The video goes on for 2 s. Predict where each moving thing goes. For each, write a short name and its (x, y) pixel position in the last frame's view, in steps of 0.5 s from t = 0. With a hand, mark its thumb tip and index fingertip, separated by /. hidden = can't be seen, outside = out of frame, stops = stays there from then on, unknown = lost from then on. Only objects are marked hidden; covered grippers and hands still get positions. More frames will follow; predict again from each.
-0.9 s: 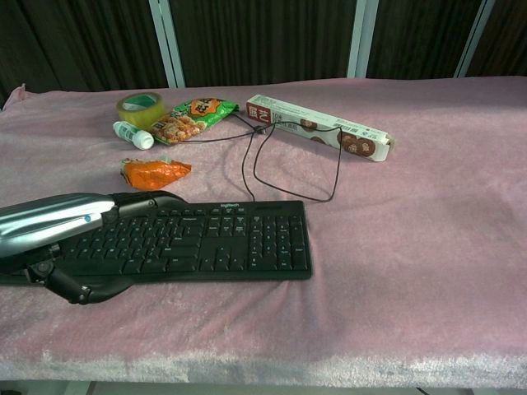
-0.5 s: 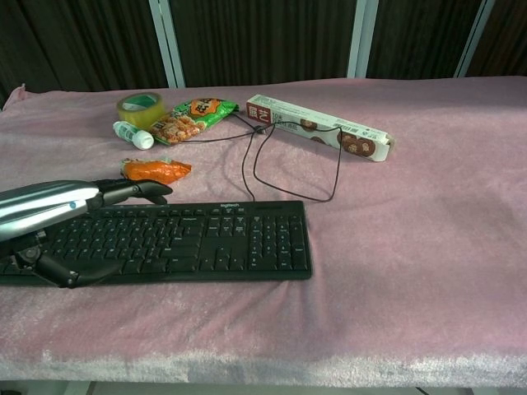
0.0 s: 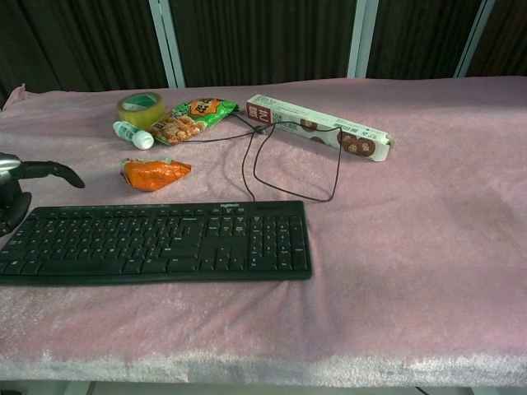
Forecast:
robot hand: (0, 238)/(83, 186) (0, 259)/(36, 203) (0, 271)/(29, 216) (0, 278)/(26, 223) (0, 245)/(23, 186)

